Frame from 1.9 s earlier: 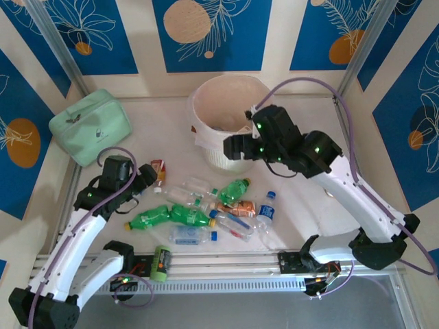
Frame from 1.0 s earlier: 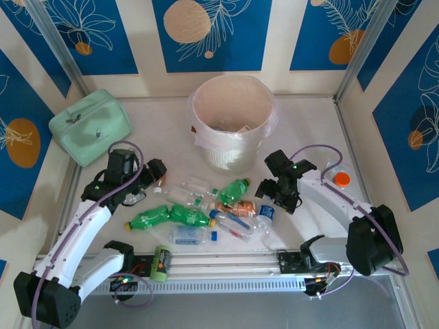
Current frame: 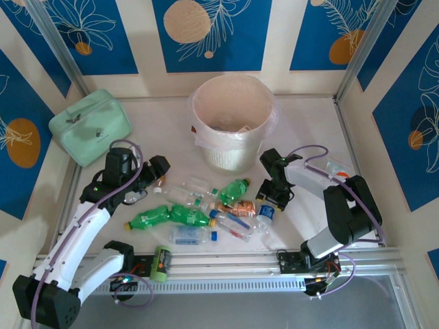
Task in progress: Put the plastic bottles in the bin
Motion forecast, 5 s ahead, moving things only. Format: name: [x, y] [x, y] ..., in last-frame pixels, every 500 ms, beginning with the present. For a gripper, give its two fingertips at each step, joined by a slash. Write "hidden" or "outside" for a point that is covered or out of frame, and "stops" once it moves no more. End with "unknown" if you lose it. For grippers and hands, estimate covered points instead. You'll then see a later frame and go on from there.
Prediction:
clear bottle with blue label: [266, 212] [270, 205] [253, 166] [233, 149] [217, 136] [215, 137] [213, 139] [205, 119] [219, 85] [244, 114] [240, 124]
robot's left gripper: [153, 175]/[167, 164] [156, 169]/[169, 158] [180, 147]/[186, 138] [212, 143]/[212, 141] [217, 140]/[215, 139] [219, 140]/[217, 140] [219, 139]/[217, 139] [208, 126]/[210, 123] [222, 74]/[227, 70] [229, 94]/[241, 84] [169, 104]/[186, 95]
robot's right gripper: [264, 202]/[276, 207] [268, 192]/[280, 198] [250, 146]/[261, 151] [221, 120]/[229, 125] [211, 118]/[219, 122] [206, 118]/[215, 123] [206, 115]/[216, 121] [234, 108]/[249, 116] [265, 155]/[283, 163] [269, 167]/[287, 175] [255, 169]/[273, 174]

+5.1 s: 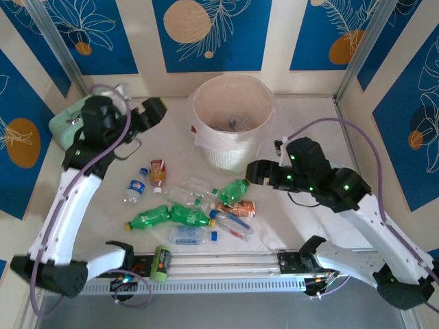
clear bottle with blue label: [136, 186] [136, 186] [136, 186] [138, 186] [139, 186] [140, 185] [140, 174] [157, 140] [167, 129] [175, 124] [193, 117]
robot's left gripper: [150, 115]/[167, 104] [124, 182]/[145, 169] [120, 195]/[142, 182] [124, 195]/[145, 181] [128, 188]/[143, 177] [133, 187]/[144, 179] [132, 177]/[141, 168] [156, 134]/[158, 125] [178, 117]/[176, 110] [183, 114]/[180, 108] [184, 120]/[180, 108]
robot's right gripper: [248, 171]/[267, 174] [227, 173]/[248, 172] [220, 177]/[240, 175] [216, 179]/[237, 177] [212, 178]/[233, 175] [211, 174]/[232, 172] [210, 174]/[231, 172] [190, 152]/[212, 151] [178, 141]/[199, 142] [175, 141]/[190, 142] [176, 140]/[189, 141]

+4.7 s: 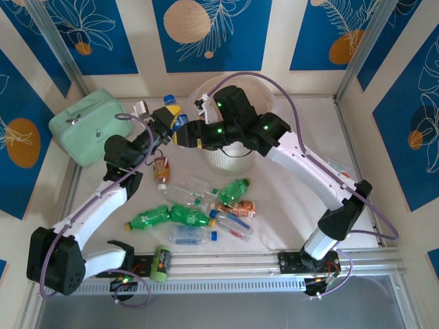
clear bottle with blue label: [178, 123] [203, 114] [228, 105] [243, 104] [243, 115] [244, 121] [244, 121] hidden hidden hidden hidden
bottle with red and gold label: [161, 172] [161, 172] [161, 172] [161, 172] [161, 172] [161, 171] [159, 169] [167, 143] [175, 122] [182, 124] [182, 123]
robot's left gripper: [184, 115]/[180, 108] [173, 119]/[178, 108] [137, 152]/[158, 141] [141, 165]/[165, 156] [147, 169]/[168, 161] [154, 169]/[171, 163] [152, 163]/[164, 158] [166, 138]/[170, 128] [176, 109]/[171, 102] [184, 109]/[178, 102] [185, 108]/[178, 101]
robot's right gripper: [176, 141]/[189, 142] [182, 133]/[195, 135] [223, 109]/[237, 113] [236, 107]/[257, 113] [220, 130]/[243, 132] [211, 153]/[232, 154] [211, 151]/[229, 152] [193, 136]/[212, 140] [184, 123]/[201, 128] [177, 123]/[191, 127] [175, 122]/[185, 126]

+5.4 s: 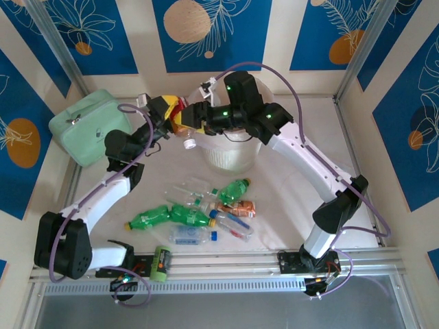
bottle with red and gold label: [182, 123] [224, 88] [220, 107] [213, 127] stops
green bottle with yellow cap: [149, 219] [149, 219] [149, 219] [149, 219] [149, 219] [149, 219] [149, 218] [151, 215] [152, 210] [149, 198] [154, 154]
robot's left gripper: [188, 112]/[177, 99] [147, 129]/[160, 115] [135, 181]/[155, 166] [134, 191]/[153, 178] [131, 203]/[149, 187] [131, 228]/[147, 205] [140, 232]/[155, 209] [142, 225]/[156, 203] [144, 219]/[154, 202] [141, 205]/[149, 190] [146, 158]/[151, 145]
robot's right gripper: [179, 121]/[188, 125] [219, 89]/[229, 94] [215, 93]/[232, 100] [205, 113]/[226, 113] [208, 178]/[229, 171] [206, 175]/[227, 169] [208, 168]/[230, 164] [209, 169]/[231, 164] [209, 168]/[230, 164] [211, 163]/[230, 161] [194, 160]/[211, 160]

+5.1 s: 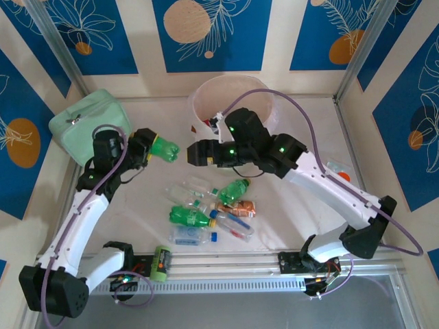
green bottle with yellow cap: [155, 145] [173, 123] [184, 123] [212, 95] [221, 110] [233, 128] stops
green bottle with yellow cap: [234, 191] [234, 191] [234, 191] [234, 191] [234, 191] [234, 191] [234, 191] [234, 191] [235, 190] [236, 186] [235, 164]
robot's left gripper: [151, 148]/[155, 135] [177, 121]/[175, 111] [188, 120]/[185, 110] [161, 121]/[173, 113] [185, 161]/[202, 159] [208, 180]/[226, 187] [223, 186]/[239, 197] [222, 189]/[237, 200] [224, 191]/[235, 199] [225, 186]/[235, 193] [220, 171]/[230, 179]
robot's right gripper: [188, 157]/[206, 157] [176, 144]/[197, 145] [183, 135]/[195, 137] [208, 106]/[220, 111] [216, 98]/[236, 104] [244, 123]/[264, 128] [271, 150]/[291, 157] [272, 152]/[291, 160] [273, 151]/[292, 159] [276, 149]/[294, 158] [261, 140]/[277, 152]

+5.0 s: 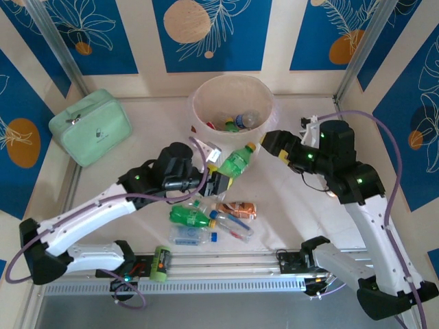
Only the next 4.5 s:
green bottle with yellow cap: [235, 164] [229, 152] [227, 139] [228, 124] [230, 108] [224, 113] stops
robot's left gripper: [220, 172]/[230, 179] [217, 157]/[227, 165] [214, 148]/[229, 158] [181, 142]/[207, 148] [156, 162]/[178, 157] [149, 168]/[169, 159] [154, 169]/[171, 157] [154, 176]/[168, 163] [149, 177]/[161, 163] [149, 180]/[160, 165]
robot's right gripper: [262, 140]/[278, 152] [225, 135]/[242, 144] [220, 131]/[232, 136] [234, 92]/[246, 99] [233, 89]/[253, 98] [221, 139]/[243, 134] [225, 215]/[244, 204] [224, 227]/[241, 214] [225, 231]/[239, 219] [225, 227]/[237, 216]

